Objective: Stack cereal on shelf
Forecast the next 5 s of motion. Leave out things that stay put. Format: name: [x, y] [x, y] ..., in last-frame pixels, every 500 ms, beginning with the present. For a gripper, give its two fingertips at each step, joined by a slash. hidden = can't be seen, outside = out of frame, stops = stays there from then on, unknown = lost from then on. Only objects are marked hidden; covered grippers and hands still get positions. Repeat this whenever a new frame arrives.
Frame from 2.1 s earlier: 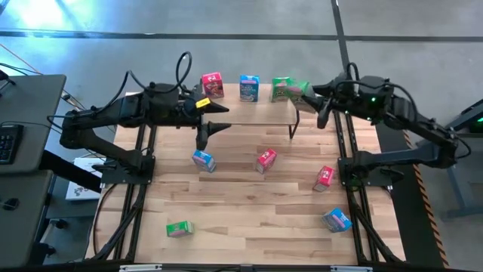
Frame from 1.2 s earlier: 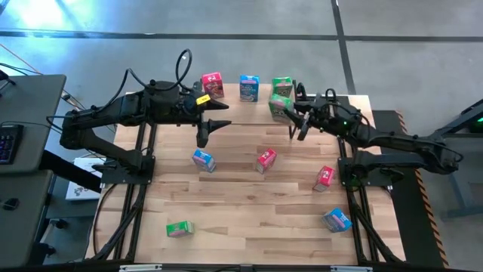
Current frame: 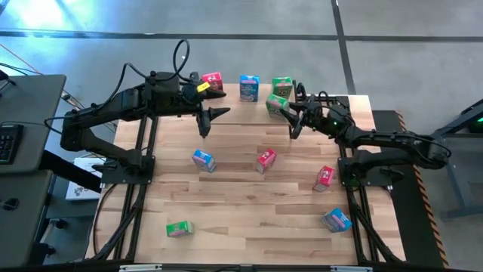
robot's right gripper: [280, 109]/[283, 103] [279, 111]/[282, 105] [280, 110]/[283, 104] [280, 111]/[284, 104] [282, 110]/[287, 102] [282, 107]/[288, 97] [285, 99]/[291, 89] [286, 95]/[294, 86] [282, 95]/[290, 86] [278, 104]/[285, 95] [278, 105]/[285, 96]

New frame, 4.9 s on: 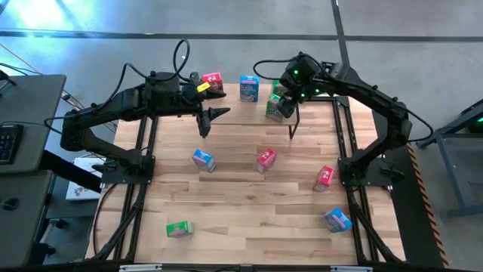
green cereal box: [277, 108] [277, 108] [277, 108] [277, 108] [277, 108] [279, 104] [282, 100] stops
robot's right gripper: [277, 105]/[284, 96] [277, 108]/[284, 98] [279, 110]/[285, 99] [279, 111]/[284, 101] [281, 110]/[283, 101] [285, 106]/[286, 97] [286, 103]/[287, 93] stops

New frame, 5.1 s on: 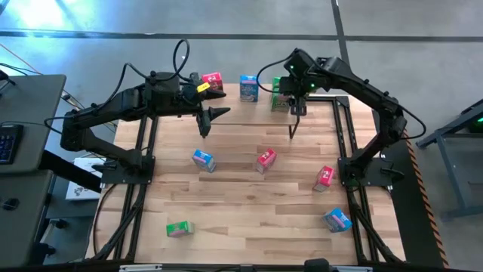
robot's right gripper: [287, 102]/[287, 91] [287, 101]/[288, 89] [292, 97]/[294, 85] [295, 102]/[301, 91] [302, 133]/[310, 126] [303, 160]/[311, 153] [310, 178]/[318, 173] [318, 193]/[328, 188] [330, 208]/[339, 201] [343, 217]/[352, 208] [347, 225]/[355, 216]

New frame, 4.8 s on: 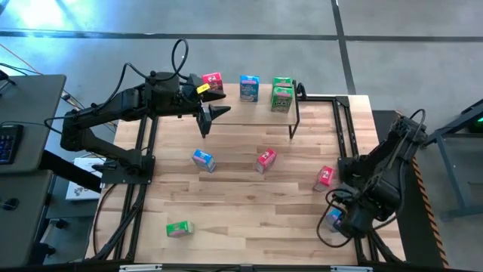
blue cereal box: [337, 220] [337, 220] [337, 220] [336, 220] [336, 220] [332, 220] [317, 214] [296, 194] [272, 167] [264, 150] [261, 140]
robot's left gripper: [226, 96]/[230, 107] [226, 96]/[230, 107] [226, 96]/[230, 107] [226, 96]/[230, 107] [226, 96]/[230, 107] [226, 96]/[230, 107] [229, 103]/[231, 116] [228, 106]/[230, 118] [228, 106]/[230, 119] [228, 107]/[229, 120] [232, 114]/[233, 127]
robot's right gripper: [347, 222]/[356, 213] [346, 228]/[354, 218] [343, 228]/[351, 219] [341, 229]/[349, 221] [341, 229]/[347, 223] [336, 231]/[342, 225] [326, 222]/[332, 217] [304, 202]/[310, 198] [281, 173]/[285, 169] [273, 155]/[276, 150] [273, 145]/[275, 138]

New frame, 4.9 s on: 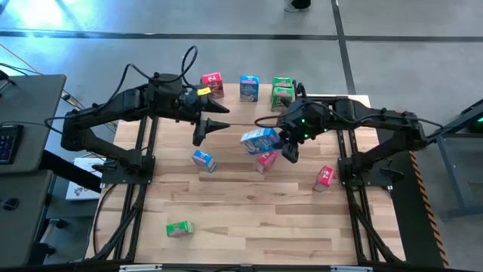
robot's left gripper: [230, 112]/[230, 125] [245, 118]/[246, 130] [253, 125]/[254, 137] [255, 125]/[256, 137] [255, 126]/[256, 138] stops
robot's right gripper: [273, 146]/[275, 140] [274, 144]/[274, 136] [274, 142]/[274, 134] [275, 142]/[274, 135] [273, 142]/[272, 134] [270, 140]/[270, 133] [270, 141]/[270, 133] [270, 141]/[270, 133] [270, 140]/[271, 133] [268, 138]/[269, 131] [266, 140]/[266, 133]

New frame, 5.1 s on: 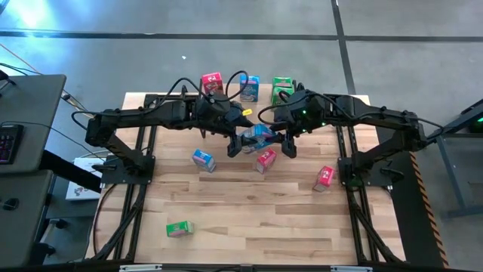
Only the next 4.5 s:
blue cereal box: [257, 138] [257, 138] [257, 138] [257, 134] [253, 124] [253, 117] [249, 114] [247, 111] [248, 109] [248, 107]
robot's left gripper: [255, 128]/[257, 142] [255, 131]/[256, 141] [255, 132]/[256, 141] [254, 128]/[255, 137] [250, 116]/[252, 125] [249, 111]/[251, 119] [243, 109]/[245, 116] [244, 107]/[246, 114] [244, 104]/[247, 111] [244, 101]/[246, 109]
robot's right gripper: [266, 140]/[266, 133] [267, 141]/[268, 133] [267, 141]/[268, 133] [271, 138]/[272, 127] [287, 120]/[289, 109] [293, 116]/[296, 104] [293, 114]/[296, 103] stops

